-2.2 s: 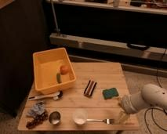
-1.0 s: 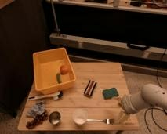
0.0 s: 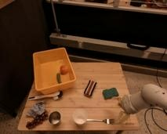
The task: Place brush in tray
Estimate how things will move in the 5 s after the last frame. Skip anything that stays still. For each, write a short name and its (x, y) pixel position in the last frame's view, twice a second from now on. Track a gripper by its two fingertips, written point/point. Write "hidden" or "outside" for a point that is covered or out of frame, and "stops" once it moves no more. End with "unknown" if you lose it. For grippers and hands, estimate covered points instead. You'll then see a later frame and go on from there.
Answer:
robot's right gripper: (115, 120)/(111, 99) (115, 119)/(111, 98) (103, 107)/(98, 87) (99, 103)/(92, 83) (100, 103)/(93, 83) (98, 103)/(97, 84) (98, 102)/(98, 84) (94, 99)/(102, 85) (92, 98)/(101, 85) (91, 91)/(104, 84) (91, 85)/(106, 84)

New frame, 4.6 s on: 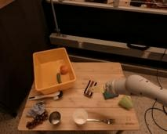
robot's right gripper: (90, 88)/(104, 84) (91, 85)/(106, 84) (90, 85)/(104, 83) (80, 96)/(94, 90) (58, 106)/(75, 95) (43, 101)/(61, 94) (54, 90)/(68, 89) (54, 89)/(69, 89) (51, 87)/(65, 88) (54, 86)/(67, 87) (54, 87)/(68, 88)

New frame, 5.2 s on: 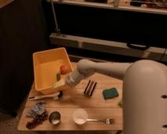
white dish brush: (48, 96) (48, 96) (48, 96) (48, 96) (48, 96) (48, 96) (47, 96) (47, 96) (49, 96) (54, 94) (57, 92)
robot's right gripper: (54, 88)/(67, 89) (54, 91)/(63, 91) (53, 92)/(66, 93) (54, 92)/(68, 93) (52, 93)/(66, 94) (53, 93)/(63, 95) (52, 94)/(62, 96) (53, 95)/(60, 96) (58, 96)/(59, 96) (62, 95)/(63, 95) (65, 92)/(66, 92)

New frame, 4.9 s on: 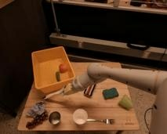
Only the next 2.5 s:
white dish brush: (58, 93) (54, 88) (40, 77) (27, 59) (32, 50) (39, 54)
robot's right gripper: (64, 92)/(65, 93) (60, 88)/(61, 88) (40, 74)/(41, 74) (25, 52)/(26, 53) (30, 43)/(32, 43) (41, 51)/(42, 51)

